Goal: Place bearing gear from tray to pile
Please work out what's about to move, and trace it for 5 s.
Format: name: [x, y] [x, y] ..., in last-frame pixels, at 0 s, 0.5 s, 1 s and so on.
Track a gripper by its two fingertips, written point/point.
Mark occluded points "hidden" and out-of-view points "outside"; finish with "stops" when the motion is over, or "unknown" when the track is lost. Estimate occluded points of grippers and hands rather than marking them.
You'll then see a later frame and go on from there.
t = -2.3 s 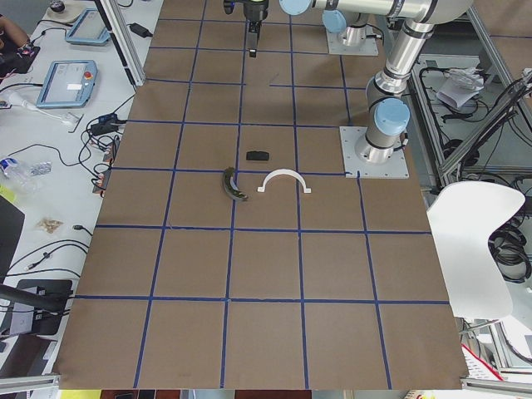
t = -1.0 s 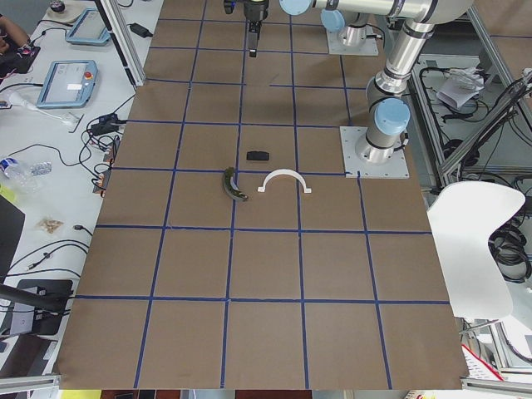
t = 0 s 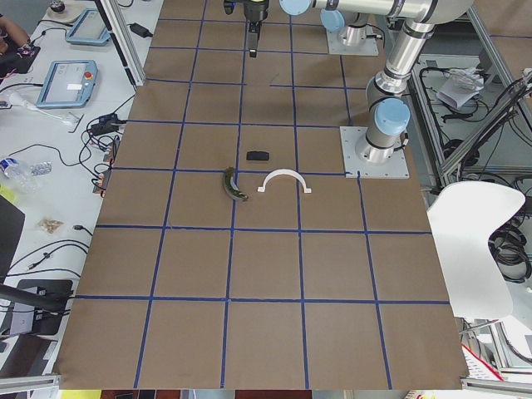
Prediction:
robot's right gripper: outside outside outside outside outside outside outside [241, 13]/[241, 11] [252, 51]/[253, 48] [259, 80]/[260, 77] [260, 87]/[262, 81]

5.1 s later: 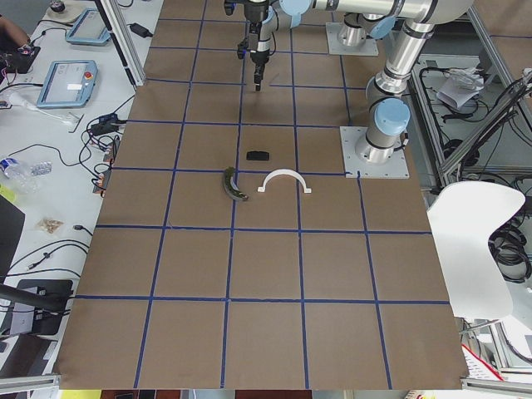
small black bearing gear: [258, 88] [257, 89] [257, 89] [257, 90] [257, 91] [257, 92] [257, 92] [257, 91] [253, 93] [248, 95] [247, 127]
robot's left gripper: [254, 58]/[257, 42] [254, 72]/[256, 55] [255, 89]/[256, 74] [256, 91]/[256, 77] [257, 93]/[257, 80] [257, 95]/[258, 82] [258, 94]/[258, 86] [258, 93]/[258, 88] [253, 89]/[254, 86] [248, 98]/[249, 95] [247, 123]/[248, 119]
robot's right gripper: [259, 87]/[262, 78] [245, 58]/[247, 46] [241, 18]/[243, 7] outside outside outside outside outside stops

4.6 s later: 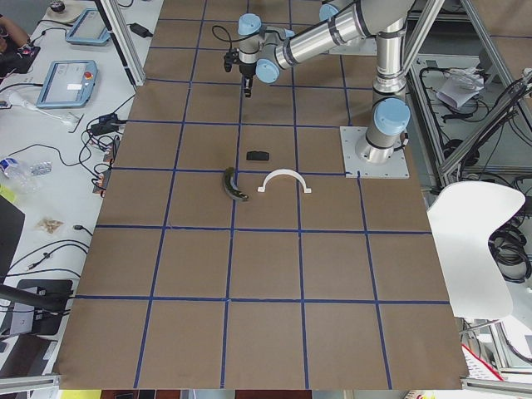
small black bearing gear: [248, 95] [247, 130] [246, 157] [244, 166] [245, 167] stops
small black bearing gear: hidden hidden hidden hidden hidden hidden [250, 27] [256, 53] [262, 79] [265, 93] [265, 94]
robot's left gripper: [248, 100]/[249, 96] [247, 127]/[248, 123] [247, 160]/[248, 155] [246, 167]/[247, 163] [247, 168]/[248, 162] [244, 168]/[248, 151] [240, 141]/[244, 123] [251, 99]/[253, 80] [266, 84]/[266, 65] [267, 76]/[266, 58] [268, 73]/[268, 56]
robot's right gripper: outside outside outside outside outside outside [251, 27]/[252, 24] [263, 63]/[265, 60] [268, 87]/[271, 84] [260, 87]/[264, 81] [241, 61]/[244, 50]

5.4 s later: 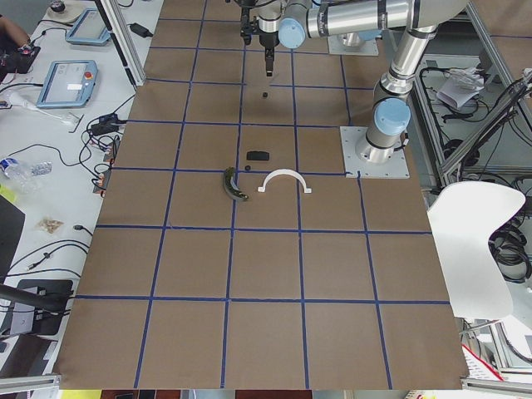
small black bearing gear: [264, 95] [264, 95] [264, 95] [264, 95] [263, 95] [263, 95] [261, 97] [259, 111] [260, 133] [262, 155] [263, 164]
robot's left gripper: [269, 75]/[269, 59] [272, 85]/[273, 71] [269, 94]/[271, 80] [268, 100]/[269, 86] [266, 99]/[267, 87] [266, 95]/[266, 91] [263, 98]/[263, 94] [259, 118]/[259, 114] [263, 149]/[264, 144] [264, 165]/[264, 160] [265, 167]/[265, 162]
robot's right gripper: [242, 39]/[244, 28] [249, 14]/[249, 2] [247, 4]/outside outside outside outside outside outside stops

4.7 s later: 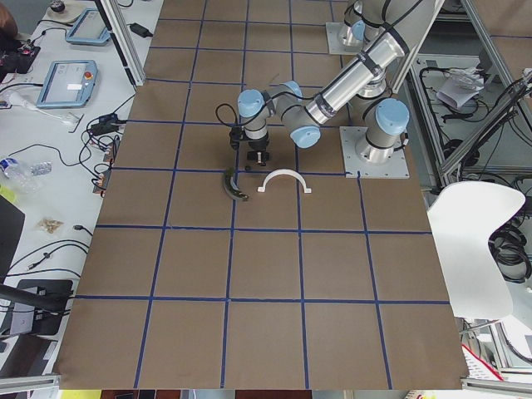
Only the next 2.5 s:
robot's left gripper: [265, 166]/[265, 161] [265, 169]/[265, 158] [256, 158]/[257, 139] [243, 110]/[245, 92] [251, 68]/[252, 52] [255, 64]/[255, 47]

